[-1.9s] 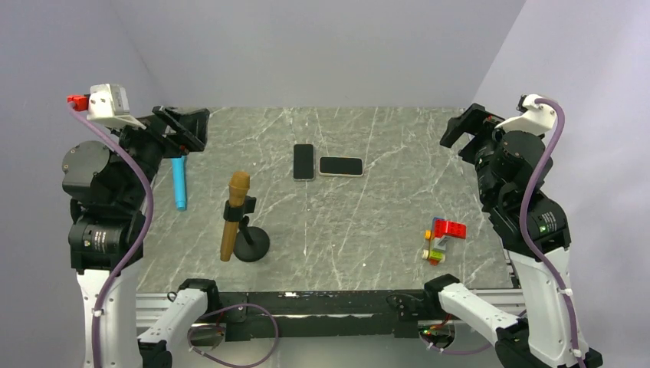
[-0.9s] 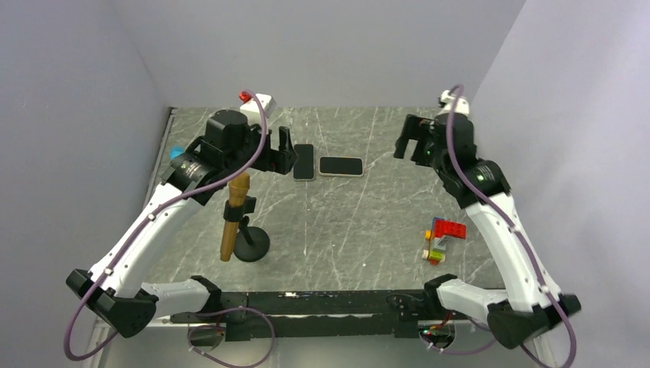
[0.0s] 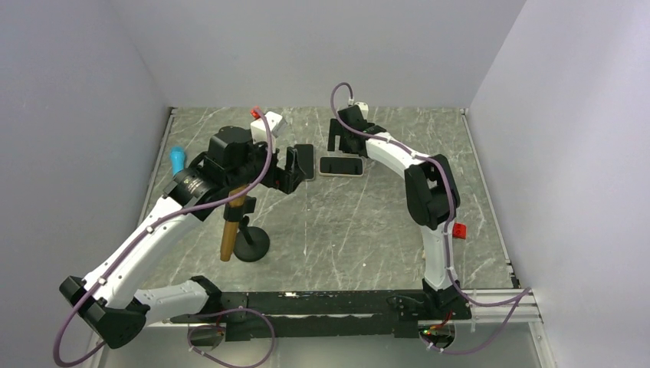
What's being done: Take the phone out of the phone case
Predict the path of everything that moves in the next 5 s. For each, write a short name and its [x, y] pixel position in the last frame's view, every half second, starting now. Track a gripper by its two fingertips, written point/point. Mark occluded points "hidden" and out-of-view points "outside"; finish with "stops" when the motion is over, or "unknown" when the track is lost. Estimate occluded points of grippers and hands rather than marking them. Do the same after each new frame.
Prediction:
black phone: [341, 166] [340, 167] [335, 175] [334, 180] [334, 180] [334, 180] [334, 180] [334, 180] [337, 183] [346, 195] [351, 181]
beige phone case: [341, 166] [340, 167] [335, 175] [334, 180] [334, 180] [334, 180] [334, 180] [334, 180] [337, 183] [346, 195] [351, 181]
robot's left gripper: [277, 162]/[304, 175] [284, 138]/[312, 154] [287, 131]/[314, 151] [284, 143]/[310, 163] [265, 135]/[294, 149] [275, 140]/[301, 150] [270, 138]/[296, 147] [271, 136]/[296, 145] [271, 136]/[295, 144] [277, 138]/[299, 146] [302, 154]/[322, 165]
robot's right gripper: [334, 147]/[360, 149] [333, 155]/[358, 157] [328, 178]/[352, 179] [325, 191]/[349, 184] [326, 188]/[341, 183] [323, 196]/[344, 193] [322, 187]/[346, 180] [321, 179]/[345, 171] [321, 176]/[340, 170] [334, 185]/[355, 185] [345, 168]/[366, 174]

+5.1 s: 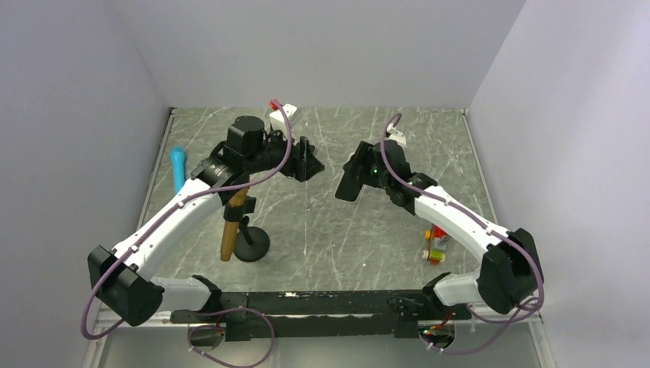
black phone: [352, 178] [349, 175] [346, 172] [346, 175] [354, 182] [359, 184] [365, 187] [368, 181] [370, 180] [371, 182] [364, 182]
beige phone case: [352, 178] [349, 175] [346, 172] [346, 175] [354, 182] [359, 184] [365, 187] [368, 181] [370, 180] [371, 182] [364, 182]
robot's left gripper: [304, 155]/[323, 167] [325, 172]/[339, 184] [332, 181]/[337, 185] [337, 186]/[338, 188] [345, 194]/[346, 195] [349, 197]/[350, 199] [349, 194]/[350, 204] [346, 192]/[347, 199] [336, 196]/[338, 204] [340, 193]/[340, 198] [340, 201]/[339, 203]
robot's right gripper: [347, 166]/[367, 173] [349, 151]/[366, 160] [342, 157]/[355, 168] [348, 159]/[366, 170] [372, 169]/[380, 169] [364, 177]/[365, 174] [371, 176]/[371, 175] [376, 170]/[376, 169] [379, 166]/[378, 166] [378, 169]/[377, 169] [371, 172]/[369, 172]

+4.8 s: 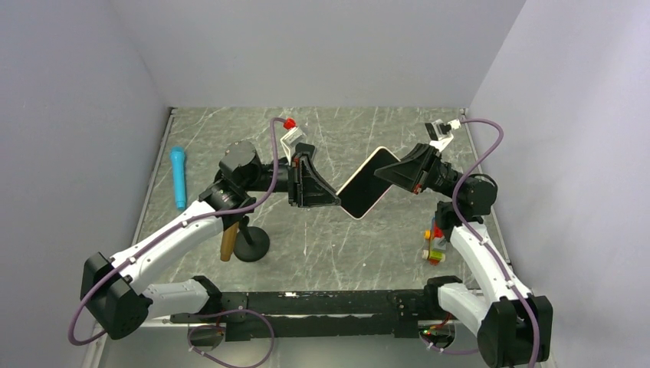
black phone: [369, 183] [353, 180] [346, 171] [340, 164] [337, 159] [338, 167] [340, 165] [335, 158] [334, 152] stops
beige phone case: [369, 183] [353, 180] [346, 171] [340, 164] [337, 159] [338, 167] [340, 165] [335, 158] [334, 152] stops
robot's left gripper: [341, 198]/[341, 200] [332, 205]/[331, 209] [325, 195]/[324, 199] [320, 190]/[320, 194] [315, 182]/[316, 186] [308, 182]/[308, 182] [300, 173]/[306, 199] [315, 178]/[322, 189] [325, 175]/[331, 183] [327, 176]/[330, 179] [329, 179]/[329, 180]
robot's right gripper: [374, 171]/[373, 171] [357, 167]/[355, 167] [346, 154]/[344, 155] [339, 147]/[337, 147] [334, 137]/[331, 138] [328, 149]/[325, 150] [337, 145]/[336, 145] [336, 136]/[335, 137] [342, 130]/[341, 131] stops

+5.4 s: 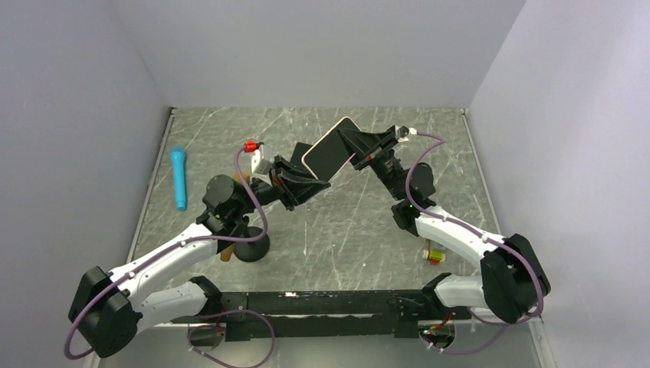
black phone: [331, 150] [336, 148] [346, 150] [343, 157] [339, 168] [337, 171] [337, 172] [336, 172] [331, 167] [311, 144] [301, 130]
beige phone case: [331, 150] [336, 148] [346, 150] [343, 157] [339, 168] [337, 171] [337, 172] [336, 172] [331, 167] [311, 144] [301, 130]
robot's left gripper: [327, 175]/[328, 179] [323, 171]/[325, 175] [313, 177]/[319, 190] [305, 193]/[308, 211] [314, 190]/[316, 199] [313, 190]/[316, 199] [321, 194]/[323, 200] [331, 191]/[332, 192] [330, 186]/[330, 186] [310, 163]/[310, 163] [304, 151]/[304, 150]
robot's right gripper: [338, 129]/[336, 132] [341, 127]/[338, 129] [351, 129]/[349, 131] [343, 135]/[343, 136] [334, 144]/[334, 145] [330, 147]/[330, 148] [325, 148]/[325, 148] [321, 147]/[321, 146] [320, 151]/[320, 149] [322, 171]/[321, 163] [316, 182]/[315, 174]

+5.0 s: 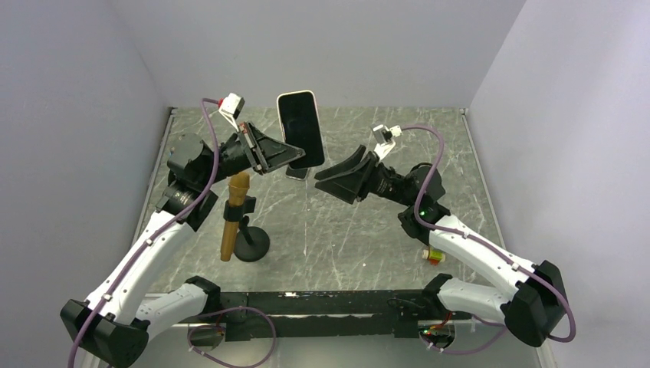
black phone: [301, 130] [300, 136] [299, 139] [301, 142] [304, 141] [308, 142] [323, 156] [348, 163] [367, 172] [369, 182] [378, 182]
beige phone case: [301, 130] [300, 136] [300, 139] [301, 141] [304, 145] [318, 150] [361, 147] [414, 144] [441, 152] [438, 153] [429, 153]
robot's left gripper: [304, 151]/[304, 151] [303, 156]/[303, 156] [302, 162]/[302, 162] [302, 161]/[301, 161] [305, 165]/[305, 164] [315, 176]/[315, 176] [313, 176]/[314, 177] [348, 184]/[349, 184] [369, 184]/[369, 184] [367, 193]/[368, 193] [369, 191]/[380, 190]
robot's right gripper: [316, 182]/[315, 174] [307, 176]/[307, 171] [305, 168]/[305, 165] [303, 164]/[303, 163] [299, 159]/[300, 159] [320, 172]/[321, 173] [358, 168]/[360, 169] [412, 164]/[415, 165] [433, 174]/[436, 175] [430, 175]/[433, 176] [422, 175]/[425, 176]

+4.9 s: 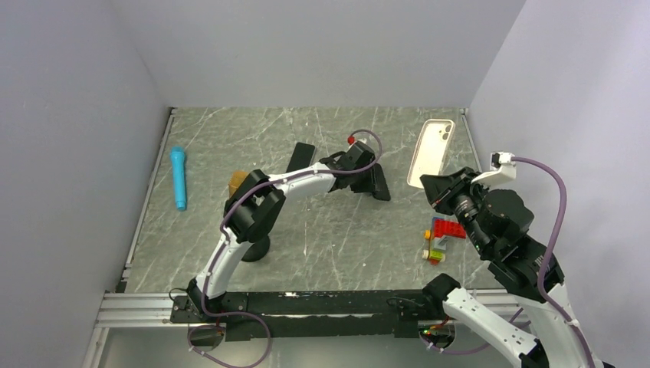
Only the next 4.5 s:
beige phone case: [431, 153] [413, 176] [394, 201] [380, 221] [381, 222] [382, 225] [385, 229] stops
robot's left gripper: [370, 191]/[378, 190] [359, 180]/[384, 180] [324, 135]/[349, 145] [202, 123]/[241, 133] [173, 146]/[215, 149] [165, 149]/[208, 150] [162, 151]/[205, 149] stops
robot's right gripper: [423, 175]/[426, 176] [414, 184]/[417, 185] [388, 226]/[391, 226] [386, 234]/[389, 234] [384, 235]/[387, 236] [384, 234]/[389, 235] [380, 217]/[402, 218] [318, 166]/[343, 178] [293, 166]/[317, 176] [287, 162]/[312, 169]

